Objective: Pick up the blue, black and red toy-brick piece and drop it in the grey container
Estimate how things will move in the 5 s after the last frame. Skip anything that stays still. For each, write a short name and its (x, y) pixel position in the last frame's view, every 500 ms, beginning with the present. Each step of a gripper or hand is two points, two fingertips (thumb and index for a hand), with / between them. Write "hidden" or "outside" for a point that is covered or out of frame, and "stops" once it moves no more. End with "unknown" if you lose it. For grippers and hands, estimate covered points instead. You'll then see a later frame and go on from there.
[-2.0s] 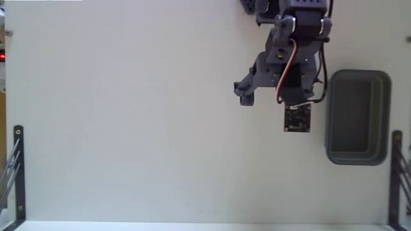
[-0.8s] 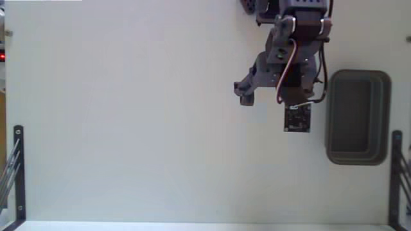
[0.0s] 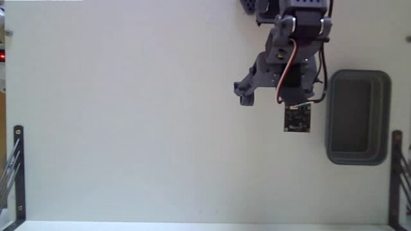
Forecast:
human hand: outside outside outside outside (220, 144)/(208, 162) (201, 112)/(195, 136) outside outside outside outside outside

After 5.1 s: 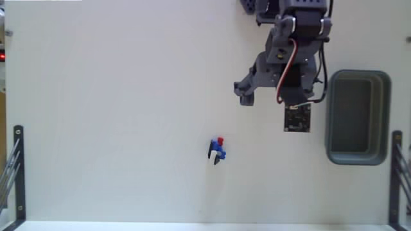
gripper: (279, 94)/(279, 41) (279, 94)/(279, 41) (279, 94)/(279, 41) (279, 94)/(279, 41) (279, 94)/(279, 41) (279, 94)/(279, 41) (279, 94)/(279, 41) (279, 94)/(279, 41) (279, 94)/(279, 41) (279, 94)/(279, 41) (269, 93)/(274, 41)

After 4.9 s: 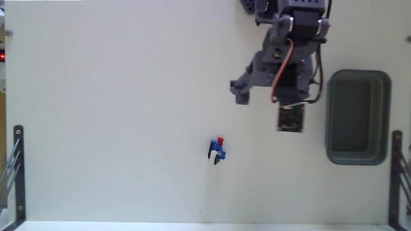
gripper: (274, 93)/(276, 41) (257, 91)/(268, 41) (256, 91)/(268, 41) (253, 90)/(266, 41) (252, 90)/(266, 41) (248, 101)/(263, 51) (244, 113)/(258, 63) (239, 128)/(254, 78) (234, 145)/(248, 94) (229, 159)/(244, 109) (226, 170)/(241, 119)

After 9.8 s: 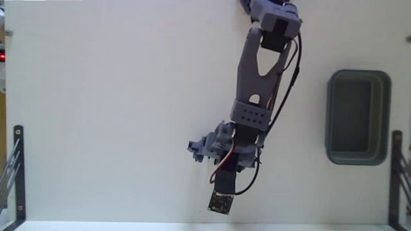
gripper: (226, 165)/(241, 116) (226, 164)/(240, 118) (226, 164)/(239, 121) (226, 165)/(238, 123) (226, 165)/(237, 126) (226, 165)/(236, 129) (225, 165)/(235, 132) (225, 165)/(234, 135) (225, 165)/(233, 137) (225, 165)/(233, 140) (225, 165)/(232, 143)

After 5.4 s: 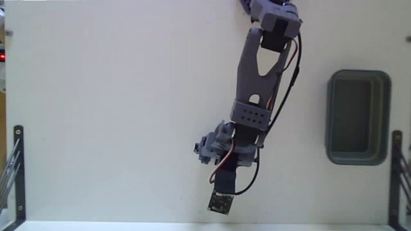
gripper: (225, 165)/(231, 145) (225, 165)/(230, 148) (225, 165)/(230, 150) (225, 165)/(229, 151) (225, 165)/(229, 151) (225, 168)/(230, 153) (227, 175)/(231, 160) (227, 175)/(232, 160) (232, 177)/(236, 161) (260, 175)/(262, 159) (296, 170)/(295, 153)

